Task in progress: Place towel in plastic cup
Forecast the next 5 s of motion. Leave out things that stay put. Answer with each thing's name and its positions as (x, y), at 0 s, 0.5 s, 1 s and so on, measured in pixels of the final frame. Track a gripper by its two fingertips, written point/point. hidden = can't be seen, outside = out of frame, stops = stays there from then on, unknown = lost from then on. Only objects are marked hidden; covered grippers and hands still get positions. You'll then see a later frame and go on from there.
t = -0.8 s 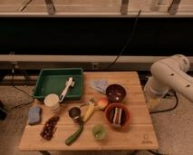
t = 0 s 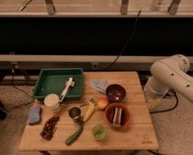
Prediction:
robot's right gripper: (148, 110)/(143, 92) (148, 110)/(143, 92) (148, 110)/(143, 92) (148, 110)/(143, 92) (138, 109)/(133, 92) (116, 102)/(112, 88) (104, 95)/(103, 82) (97, 92)/(96, 78) (94, 91)/(93, 78) (93, 92)/(92, 80) (94, 93)/(93, 81)

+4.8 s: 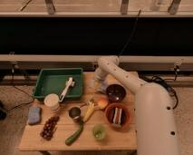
light blue towel: (99, 86) (99, 86) (99, 87) (99, 87) (96, 87) (97, 94) (102, 106) (106, 118) (107, 129) (101, 136) (94, 139)
robot's right gripper: (93, 92)/(92, 80) (97, 92)/(95, 82) (97, 89)/(97, 86) (97, 89)/(97, 88) (93, 87)/(93, 86) (92, 93)/(91, 92) (99, 103)/(99, 102) (102, 118)/(101, 117) (103, 133)/(100, 129) (103, 148)/(89, 131) (96, 150)/(79, 131)

